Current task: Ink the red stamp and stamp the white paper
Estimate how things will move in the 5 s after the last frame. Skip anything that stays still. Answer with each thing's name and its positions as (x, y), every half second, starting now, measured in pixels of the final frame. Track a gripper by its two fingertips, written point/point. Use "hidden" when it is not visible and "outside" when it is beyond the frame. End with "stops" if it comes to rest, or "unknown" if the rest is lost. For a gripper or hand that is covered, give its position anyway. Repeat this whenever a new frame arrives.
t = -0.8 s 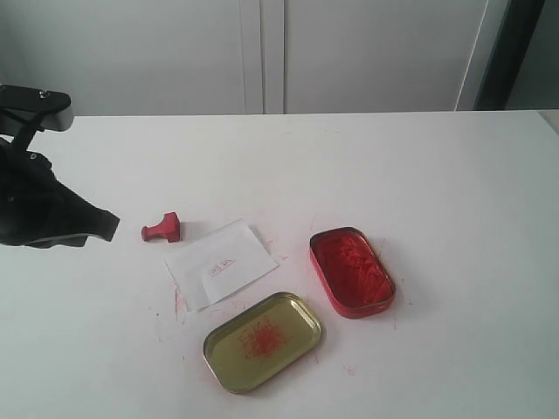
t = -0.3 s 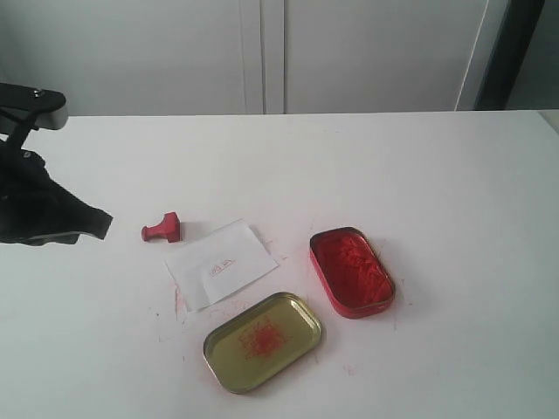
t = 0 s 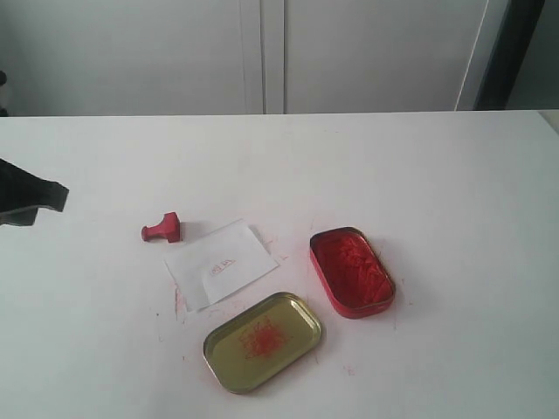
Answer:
robot's left gripper: (27, 213)/(31, 213) outside outside outside outside outside outside outside outside outside outside

